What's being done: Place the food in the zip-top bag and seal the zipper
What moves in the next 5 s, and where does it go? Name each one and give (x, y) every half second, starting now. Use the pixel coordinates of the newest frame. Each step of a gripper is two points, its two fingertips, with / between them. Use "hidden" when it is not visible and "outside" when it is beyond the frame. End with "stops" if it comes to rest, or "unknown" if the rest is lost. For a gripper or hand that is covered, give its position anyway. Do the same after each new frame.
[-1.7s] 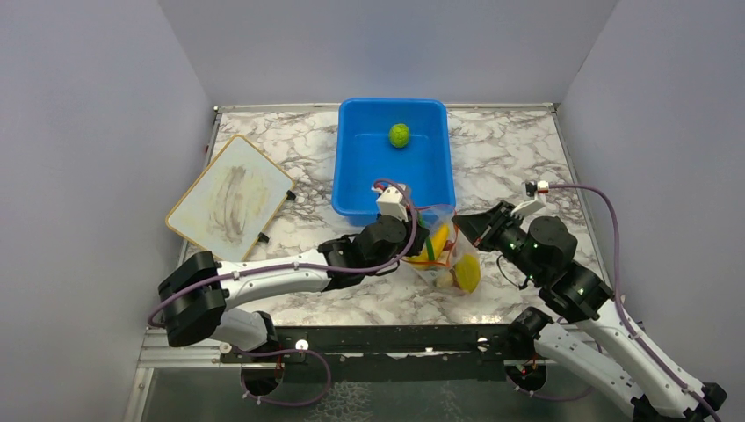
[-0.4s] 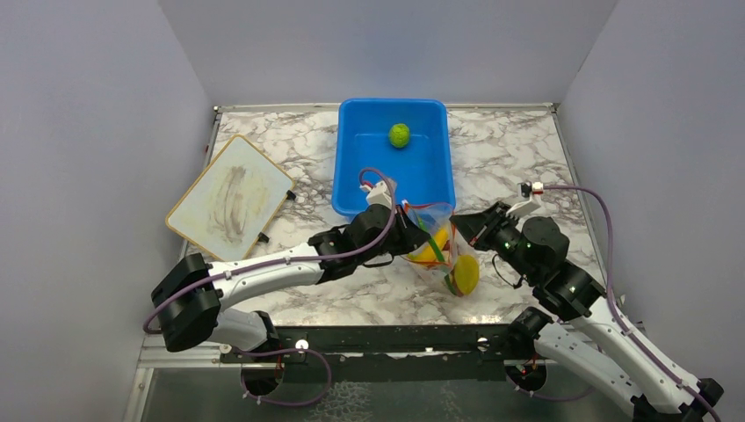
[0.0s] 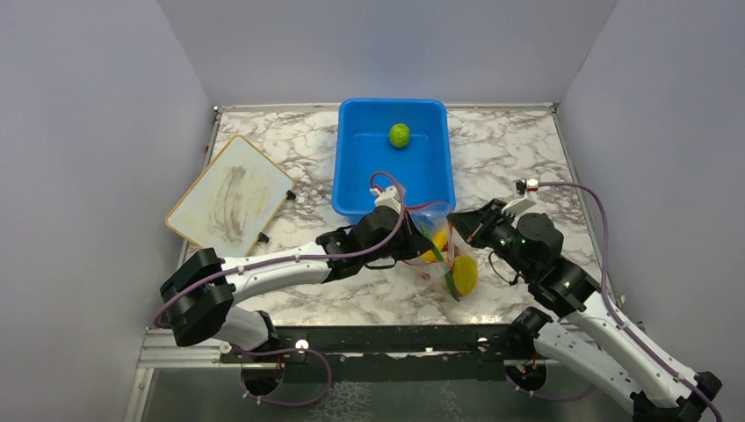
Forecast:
robot's left gripper: (432, 246)/(432, 246) (428, 245)/(445, 245) (413, 206)/(434, 213) (378, 158)/(404, 166) (376, 142)/(409, 151) (388, 125)/(416, 137) (381, 125)/(407, 135) (386, 129)/(404, 137) (384, 128)/(401, 136) (383, 120)/(401, 126) (387, 130)/(405, 136)
robot's right gripper: (450, 214)/(451, 214) (452, 210)/(453, 211) (463, 214)/(464, 214) (473, 218)/(475, 218) (476, 219)/(477, 219) (475, 216)/(476, 216) (471, 214)/(472, 214) (472, 212)/(473, 212) (476, 214)/(477, 214) (472, 214)/(473, 215) (466, 214)/(467, 214)

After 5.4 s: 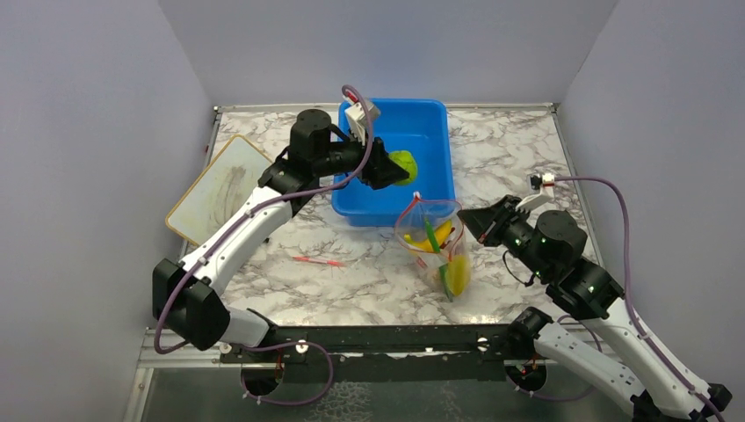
round green fruit: (402, 167) (412, 210) (428, 234) (425, 244) (413, 263) (416, 290) (429, 294) (415, 286) (424, 291) stops
clear zip-top bag with red zipper: (434, 245) (429, 243) (431, 246) (433, 247) (423, 257) (416, 279) (420, 286) (412, 276) (416, 278) (412, 274) (416, 272)
long green chili: (438, 256) (431, 256) (434, 263) (437, 258) (423, 261) (413, 284) (416, 287) (410, 273) stops
yellow banana: (434, 239) (427, 238) (426, 239) hidden (411, 254) (395, 286) (397, 300) (389, 279) (397, 293) (396, 290) (395, 288)
yellow star fruit: (458, 274) (446, 273) (446, 272) (453, 271) (445, 277) (431, 279) (422, 267) (422, 259) stops
dark red grapes: (447, 245) (440, 249) hidden hidden hidden (406, 274) (400, 281) (401, 263) (398, 273) stops
robot's left gripper: (396, 160)/(408, 171) (407, 203)/(413, 213) (432, 230)/(440, 243) (415, 211)/(427, 238) (400, 218)/(397, 253) (378, 232)/(369, 265) (373, 259)/(362, 290) (380, 267)/(373, 292) (381, 266)/(377, 285) (384, 276)/(377, 297) (389, 278)/(388, 281)
robot's right gripper: (460, 210)/(461, 211) (447, 208)/(448, 208) (437, 212)/(437, 212) (438, 215)/(439, 215) (435, 221)/(436, 221) (426, 246)/(426, 245) (424, 240)/(424, 239) (423, 237)/(423, 235) (421, 236)/(421, 235) (420, 229)/(421, 228) (419, 226)/(420, 225)

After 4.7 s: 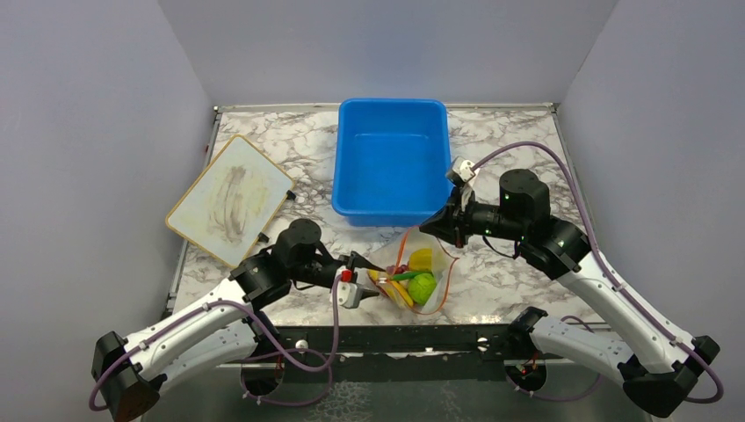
round green fruit: (421, 288) (423, 287) (425, 281) (428, 274) (429, 272) (431, 274) (431, 275) (430, 275) (430, 274) (435, 277) (434, 269)
long green chili: (411, 275) (413, 274) (413, 271) (414, 266) (414, 265) (416, 267) (415, 267) (412, 267) (411, 266) (412, 267) (411, 258)
yellow banana: (395, 289) (395, 286) (394, 283) (393, 278) (392, 276) (392, 276) (394, 277) (395, 276) (395, 274) (401, 275) (400, 265)
yellow star fruit: (421, 260) (423, 260) (424, 259) (422, 258) (418, 262) (416, 270) (415, 274) (415, 271) (419, 263) hidden hidden
red chili: hidden hidden hidden (389, 284) (390, 284) (392, 284) (393, 285) (394, 287) (400, 286) (406, 290) (408, 279)
robot's left gripper: (386, 273)/(381, 294) (389, 278)/(389, 278) (390, 271)/(390, 271) (392, 262)/(392, 262) (397, 254)/(397, 254) (398, 256)/(398, 257) (396, 258)/(396, 258) (390, 257)/(390, 257) (381, 253)/(381, 253) (376, 247)/(376, 248) (370, 241)/(370, 241)
robot's right gripper: (420, 227)/(421, 226) (418, 229)/(422, 222) (422, 241)/(425, 225) (416, 251)/(418, 233) (398, 260)/(399, 245) (391, 257)/(391, 247) (395, 254)/(395, 251) (406, 252)/(406, 250) (416, 247)/(417, 244) (431, 238)/(432, 236) (444, 232)/(445, 229)

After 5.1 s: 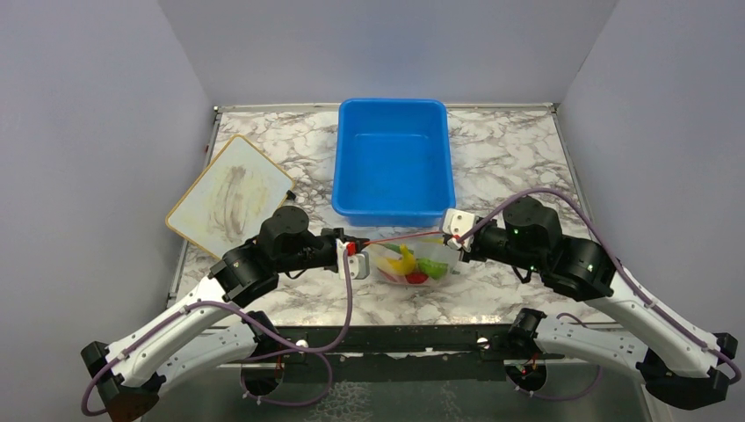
round green fruit: (433, 267) (435, 265) (434, 268) (439, 264) (470, 253) (512, 241) hidden (505, 227) (521, 204) (529, 187) (528, 178)
clear zip-top bag with red zipper: (413, 260) (414, 259) (418, 262) (422, 257) (451, 246) (493, 238) (478, 239) (485, 225) (504, 198) (510, 185) (508, 184)
long green chili: (411, 256) (412, 255) (416, 260) (421, 255) (452, 249) (494, 244) (479, 246) (485, 235) (505, 211) (512, 199) (518, 194)
yellow banana: (399, 263) (400, 260) (400, 263) (404, 258) (438, 256) (485, 254) (468, 257) (471, 240) (491, 208) (499, 192) (493, 187)
red chili: (409, 277) (410, 276) (407, 282) (413, 276) (452, 267) (505, 255) (488, 258) (496, 249) (505, 223) (506, 205) (500, 193)
dark red grapes: hidden hidden hidden hidden hidden hidden hidden hidden (506, 227) (506, 219) (504, 210)
robot's left gripper: (369, 240)/(369, 241) (365, 239)/(365, 240) (362, 235)/(362, 235) (366, 234)/(366, 235) (405, 240)/(405, 240) (465, 256)/(465, 259) (449, 215)/(458, 243) (410, 189)/(431, 228) (393, 192)/(416, 229) (381, 196)/(407, 229) (358, 189)/(393, 211)
robot's right gripper: (446, 230)/(447, 228) (466, 228)/(467, 225) (486, 228)/(487, 226) (489, 229)/(490, 227) (517, 206)/(519, 205) (545, 193)/(548, 192) (512, 190)/(513, 189) (535, 180)/(537, 179) (563, 156)/(565, 155) (552, 144)/(572, 138) (522, 134)/(557, 127)

